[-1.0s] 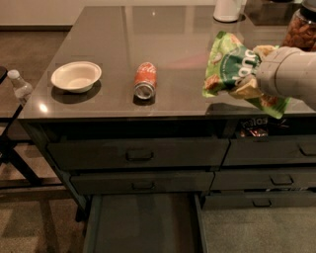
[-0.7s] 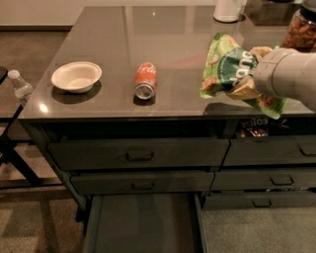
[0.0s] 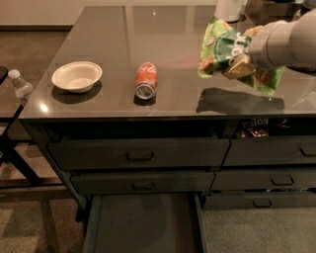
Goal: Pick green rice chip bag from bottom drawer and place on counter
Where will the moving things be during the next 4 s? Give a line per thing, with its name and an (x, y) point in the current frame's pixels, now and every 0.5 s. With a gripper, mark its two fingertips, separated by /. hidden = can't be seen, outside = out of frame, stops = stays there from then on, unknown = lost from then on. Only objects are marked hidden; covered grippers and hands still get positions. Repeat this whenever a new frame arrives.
green rice chip bag: (239, 56) (234, 55) (228, 62) (222, 70) (218, 74) (214, 77) (212, 79) (211, 79) (209, 80)
robot gripper: (223, 75)/(234, 47) (219, 75)/(228, 48) (216, 81)/(222, 53) (212, 88)/(216, 61) (209, 93)/(211, 65) (206, 95)/(208, 67) (205, 96)/(206, 68) (204, 98)/(207, 62) (205, 103)/(211, 44)

